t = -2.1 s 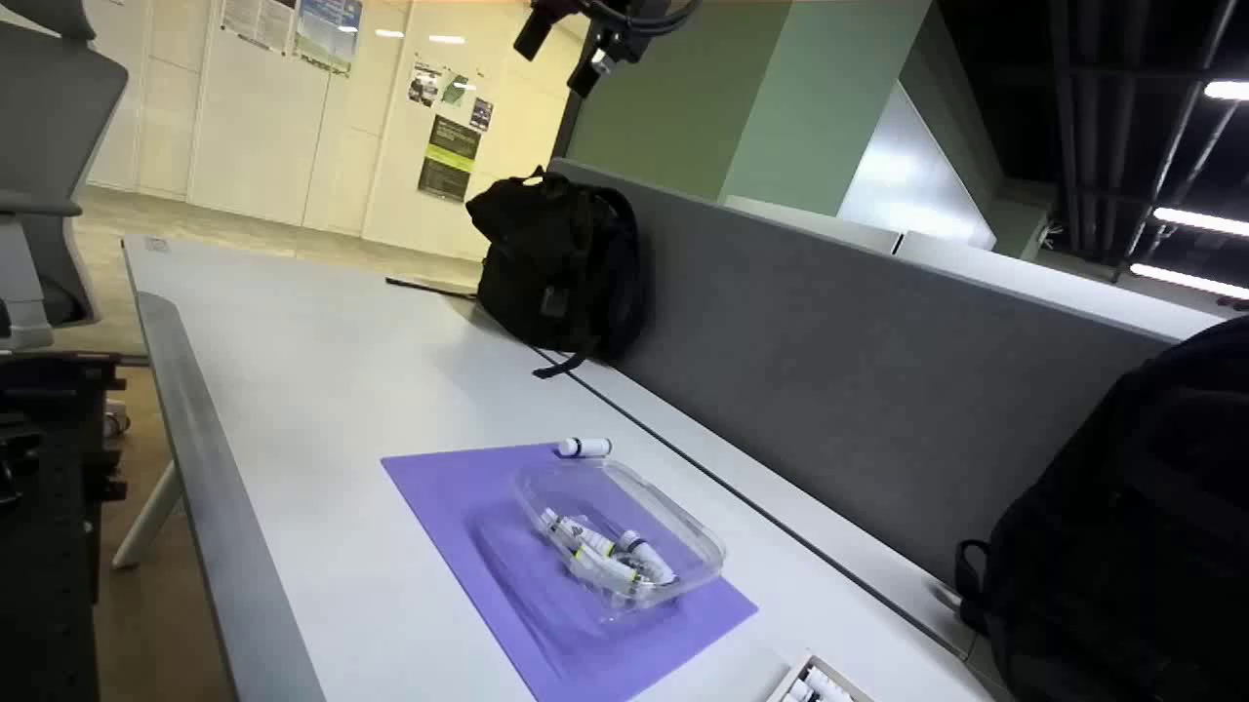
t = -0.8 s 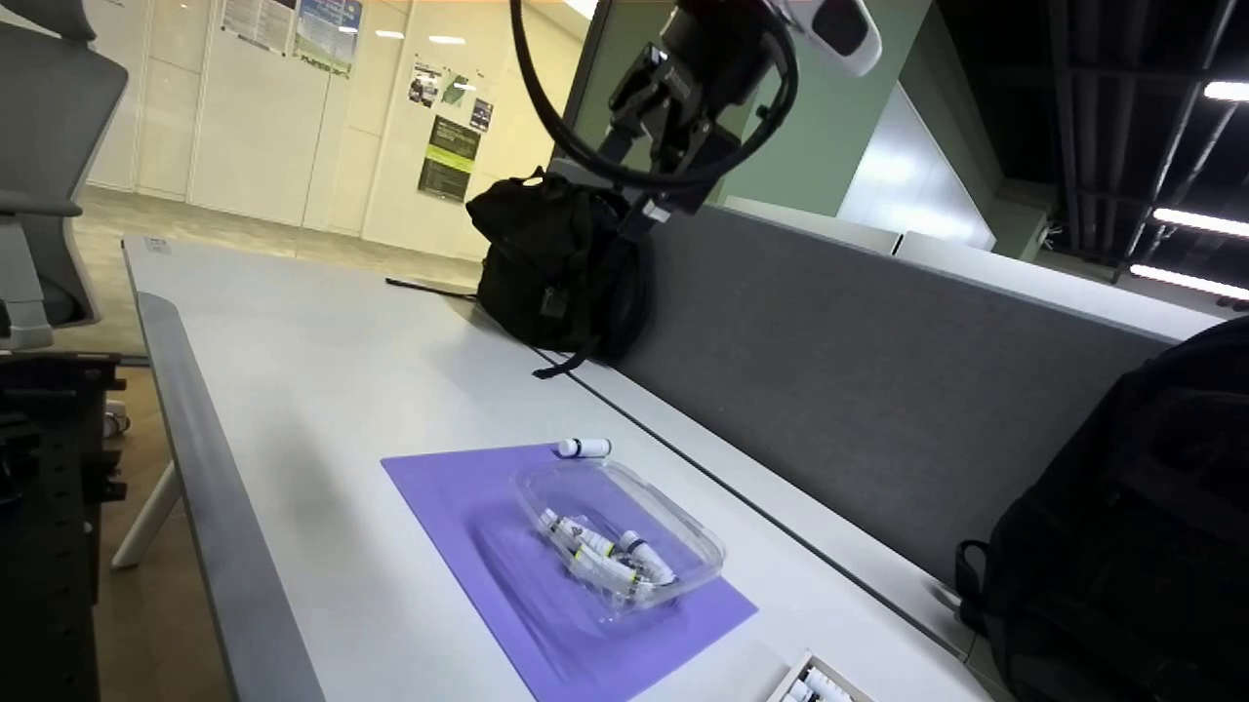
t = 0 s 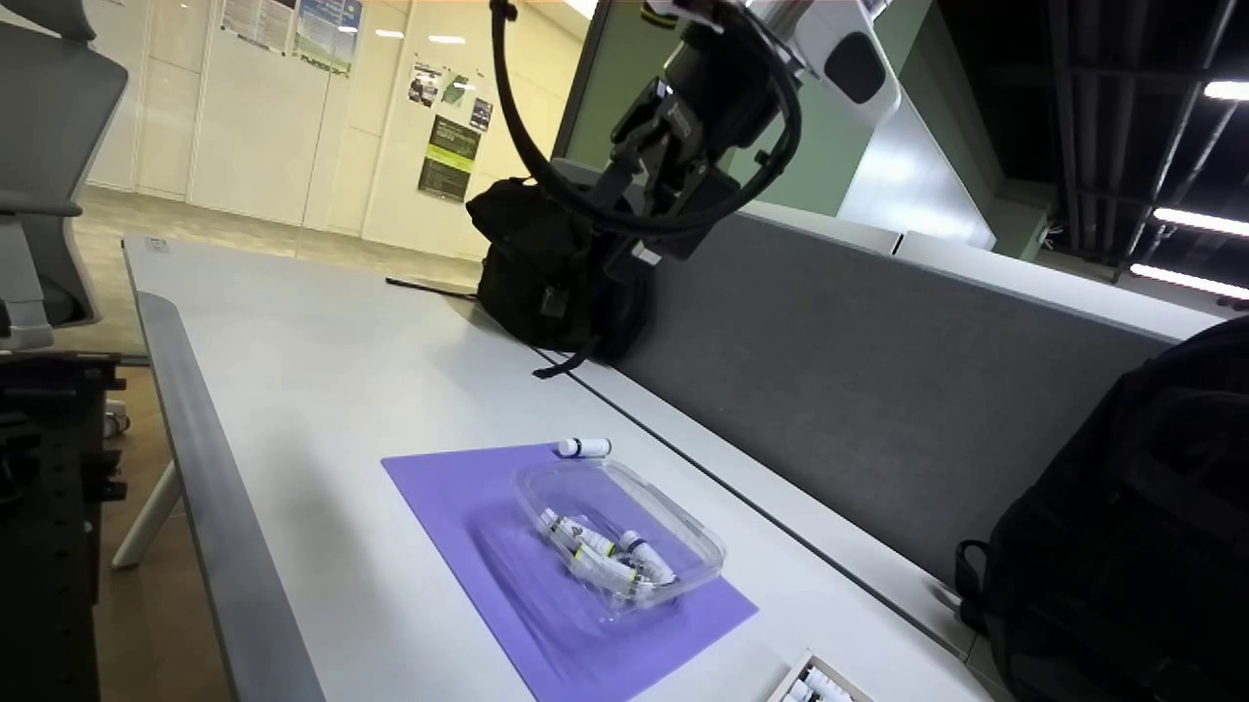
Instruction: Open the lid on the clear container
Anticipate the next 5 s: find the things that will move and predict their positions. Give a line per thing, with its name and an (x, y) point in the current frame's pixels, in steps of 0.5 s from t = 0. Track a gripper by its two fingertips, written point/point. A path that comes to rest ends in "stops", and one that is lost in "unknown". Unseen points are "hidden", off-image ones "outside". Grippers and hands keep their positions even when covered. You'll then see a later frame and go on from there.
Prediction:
gripper: (619, 277)/(599, 211) (652, 395)/(645, 298) (670, 486)/(679, 376) (669, 571)/(681, 454) (653, 605)/(668, 487) (649, 616)/(666, 500) (643, 615)/(662, 501) (646, 596)/(664, 484) (647, 600)/(668, 485) (647, 618)/(666, 501) (633, 606)/(651, 494)

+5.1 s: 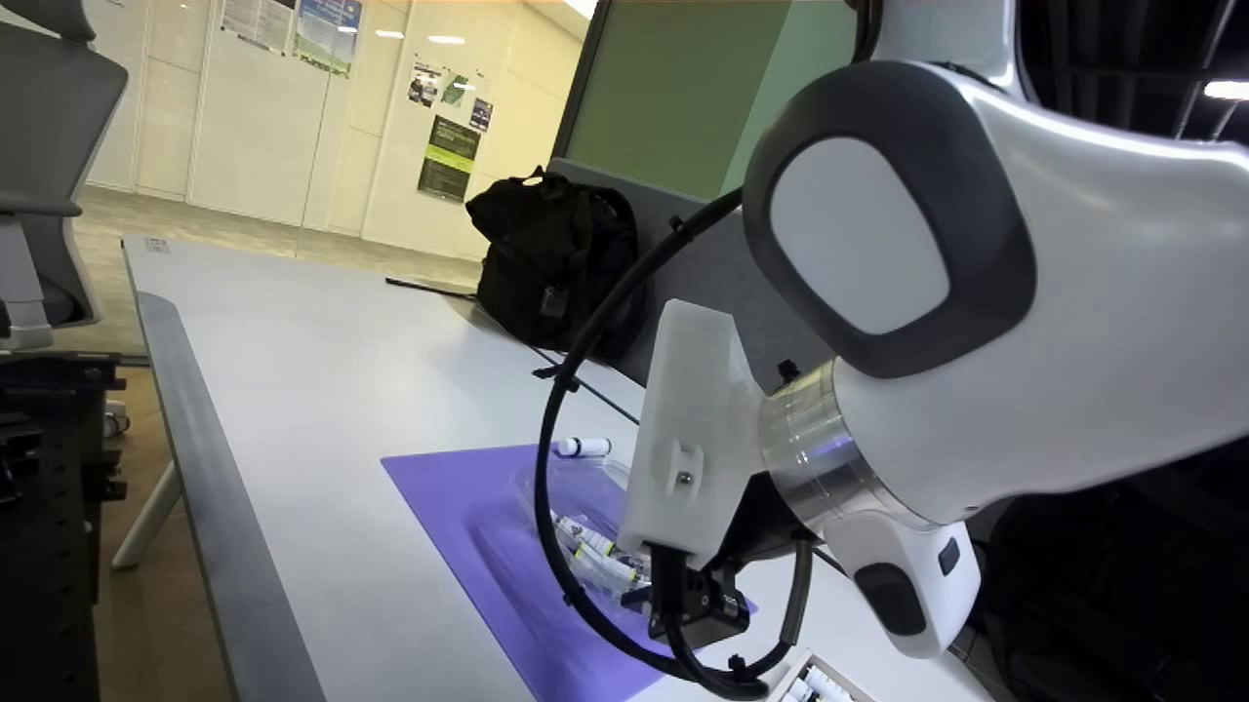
clear plastic lid: (621, 526) (621, 526) (621, 526) (624, 517) (648, 489) (660, 481) (621, 526) (621, 526) (618, 526) (611, 529) (607, 532)
gripper: (633, 606)/(650, 494) (635, 613)/(651, 501) (641, 606)/(657, 498) (645, 579)/(662, 473) (693, 526)/(703, 420) (751, 480)/(749, 373) (721, 473)/(725, 368) (634, 549)/(644, 443) (606, 578)/(618, 473) (613, 573)/(624, 469) (653, 573)/(659, 462)

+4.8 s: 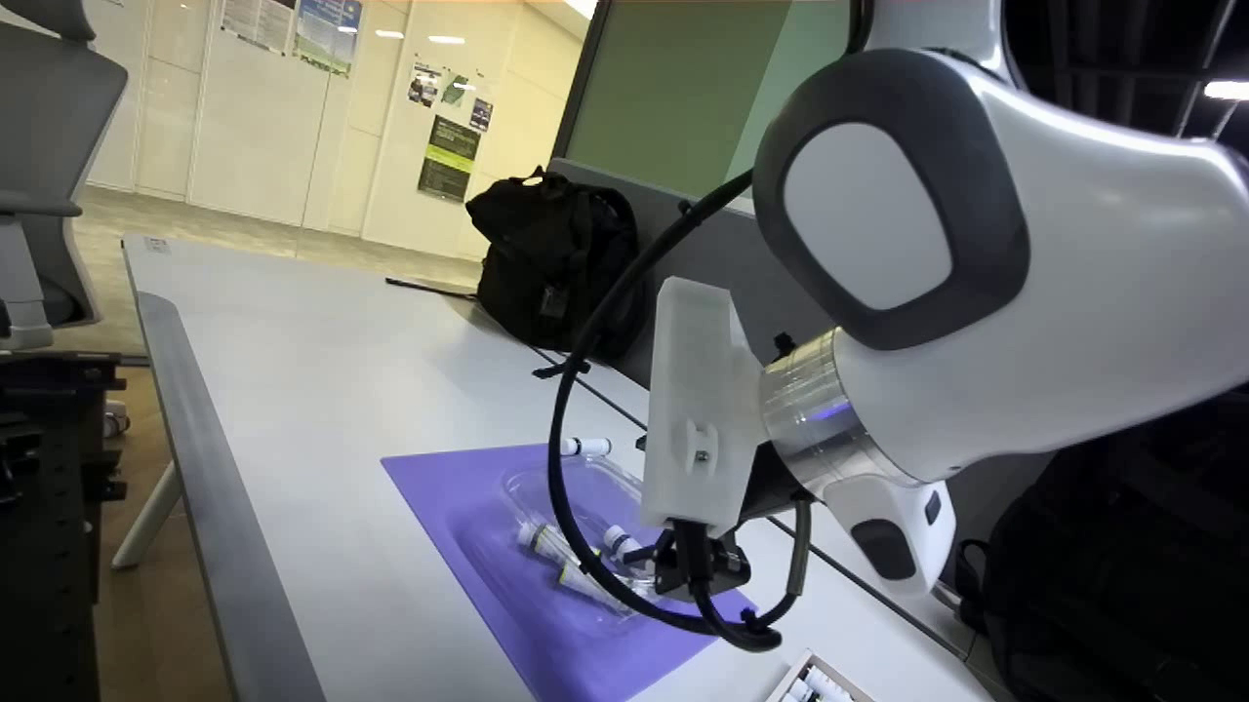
clear plastic lid: (607, 532) (607, 532) (607, 532) (607, 532) (607, 532) (608, 529) (616, 518) (628, 503) (643, 483) (661, 460) (678, 444)
gripper: (633, 563)/(641, 457) (660, 604)/(665, 486) (644, 620)/(652, 502) (635, 620)/(644, 504) (632, 617)/(640, 503) (645, 597)/(651, 487) (653, 577)/(656, 469) (662, 548)/(662, 443) (676, 513)/(676, 411) (684, 479)/(688, 381) (700, 451)/(711, 360)

